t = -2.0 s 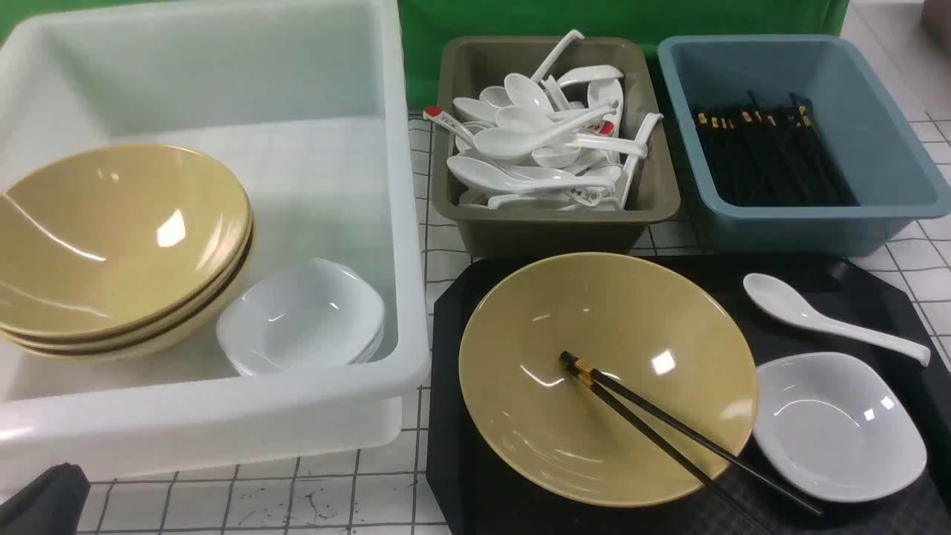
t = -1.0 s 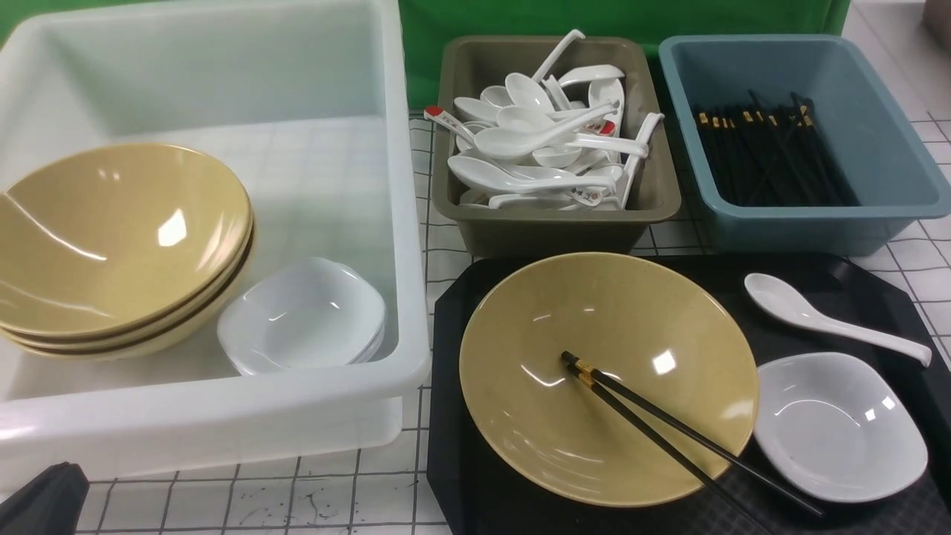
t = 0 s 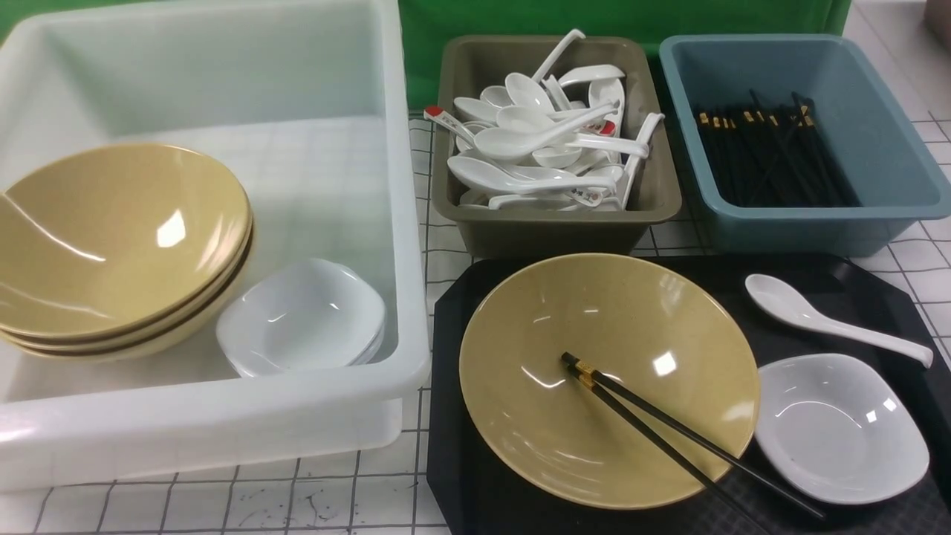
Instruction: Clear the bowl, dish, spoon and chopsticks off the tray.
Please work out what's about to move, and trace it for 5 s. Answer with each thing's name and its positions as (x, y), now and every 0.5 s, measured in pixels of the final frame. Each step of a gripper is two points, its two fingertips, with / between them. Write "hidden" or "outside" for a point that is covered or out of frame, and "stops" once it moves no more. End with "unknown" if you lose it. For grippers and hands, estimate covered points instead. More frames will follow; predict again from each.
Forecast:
black chopstick: (692, 434) (692, 434) (692, 434) (696, 428) (712, 399) (702, 363) (647, 337) (621, 316) (622, 313) (606, 302) (620, 296)
black chopstick: (669, 447) (669, 447) (669, 447) (675, 440) (706, 406) (709, 370) (657, 346) (638, 323) (644, 320) (651, 322) (657, 318)
robot's left gripper: outside (192, 165)/(193, 165) (569, 313)/(581, 331) (595, 360)/(599, 409) (608, 369)/(600, 412) (603, 389)/(603, 392) (593, 386)/(594, 390) (565, 371)/(568, 375) (549, 340)/(576, 376) (552, 368)/(561, 381) (563, 356)/(563, 357)
robot's right gripper: outside outside outside (945, 490)/(950, 486) (935, 476)/(940, 471) stops

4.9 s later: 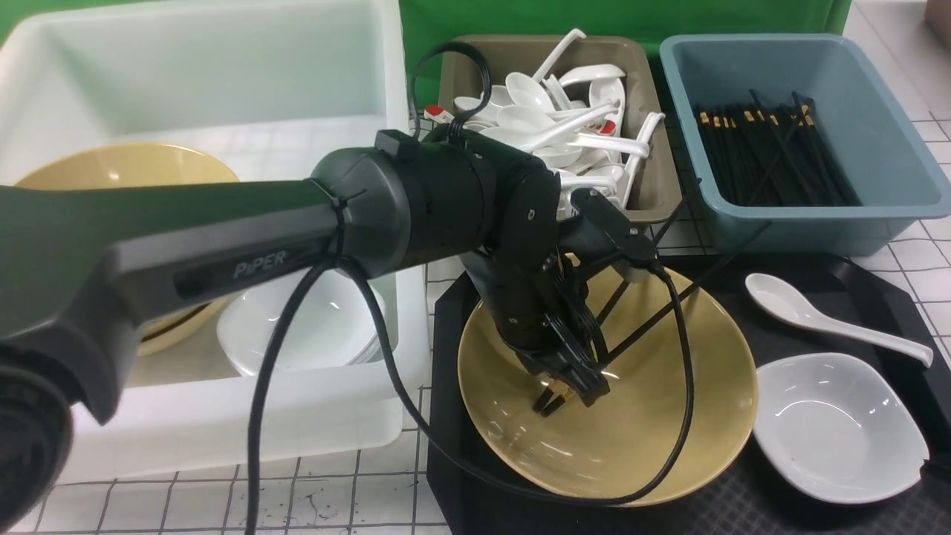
tan bowl: (608, 379) (608, 379) (608, 379) (608, 379) (608, 379) (608, 379) (608, 379) (608, 379) (608, 379) (634, 399) (631, 310)
black chopstick: (618, 294) (630, 305) (632, 306) (656, 280) (701, 206) (789, 112) (807, 97) (787, 122) (767, 148) (761, 156) (761, 156)
black chopstick: (657, 318) (657, 319) (657, 320) (665, 285) (707, 209) (794, 115) (813, 100) (794, 126) (776, 152) (770, 160) (770, 160)
robot's left gripper: (560, 364)/(560, 364) (580, 344)/(587, 351) (564, 380)/(583, 402) (577, 379)/(580, 382) (621, 328)/(625, 331) (796, 142)/(800, 144) (752, 171)/(791, 193) (608, 34)/(665, 79) (514, 266)/(553, 312) (544, 299)/(553, 308) (573, 200)/(575, 201)
robot's right gripper: (929, 478)/(941, 469) (929, 479)/(941, 469) (929, 479)/(942, 469) (928, 479)/(942, 469) (927, 480)/(943, 468) (927, 479)/(943, 466) (927, 478)/(944, 465) (917, 484)/(935, 470) stops

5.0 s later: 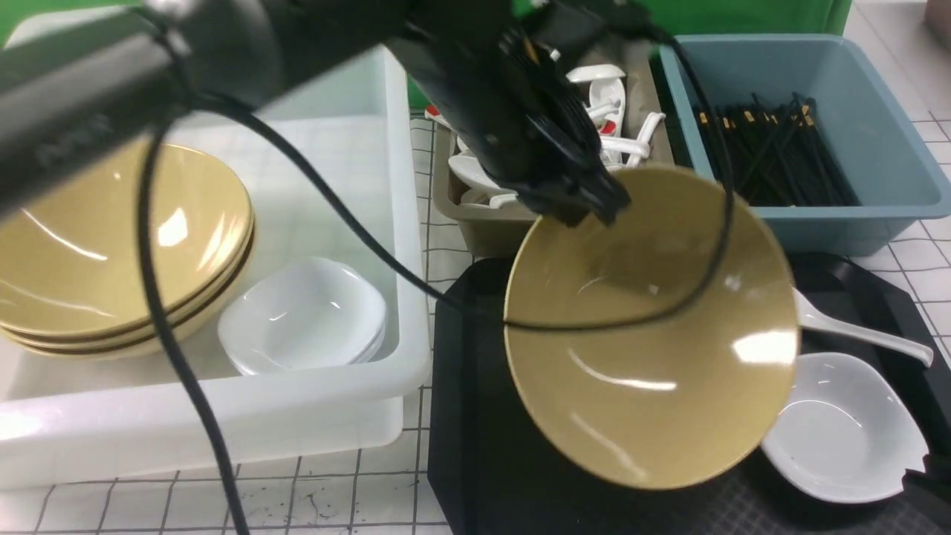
tan bowl: (651, 327) (345, 67) (101, 183) (101, 230) stops
small white dish: (837, 427) (837, 427) (837, 427) (837, 427) (837, 427) (791, 425) (528, 198) (311, 281) (304, 303) (302, 312) (302, 312)
white soup spoon: (826, 318) (826, 318) (826, 318) (826, 318) (826, 318) (826, 318) (826, 318) (826, 318) (826, 318) (826, 318) (804, 340)
robot's left gripper: (574, 207)/(577, 209) outside outside outside (32, 42)/(94, 51) outside outside outside outside outside outside
robot's right gripper: (911, 488)/(931, 470) (911, 488)/(931, 470) (912, 476)/(933, 459) (889, 405)/(913, 391) (857, 413)/(928, 393) (839, 413)/(859, 410) (599, 169)/(607, 166) (350, 232)/(358, 226) (422, 198)/(461, 159) (803, 322)/(845, 296) (802, 359)/(816, 352)

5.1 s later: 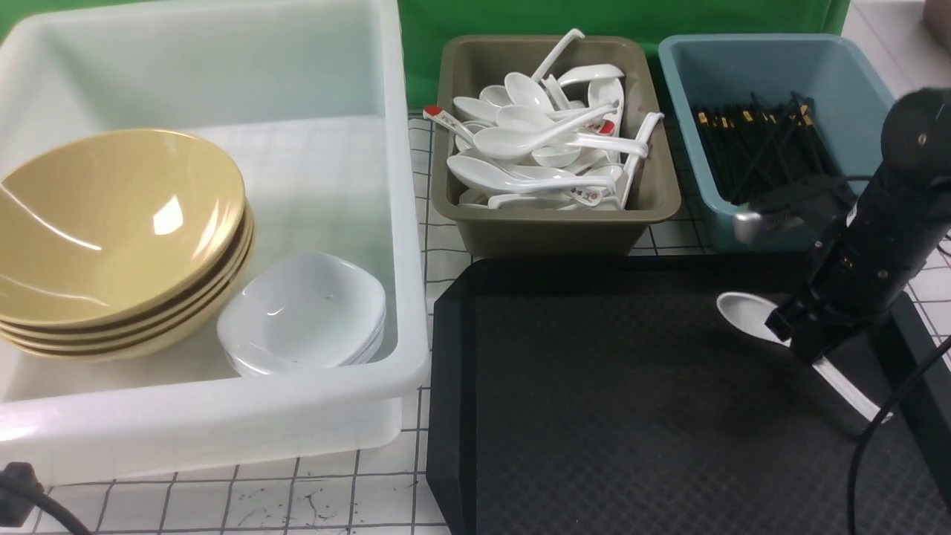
white soup spoon: (796, 348) (612, 30) (553, 116) (536, 119) (549, 119) stops
robot's left gripper: outside outside outside outside outside outside outside outside outside (61, 485)/(61, 485) (61, 484)/(61, 484)
robot's right gripper: (798, 351)/(807, 347) (597, 25)/(607, 19) (560, 129)/(576, 121) outside outside outside outside stops

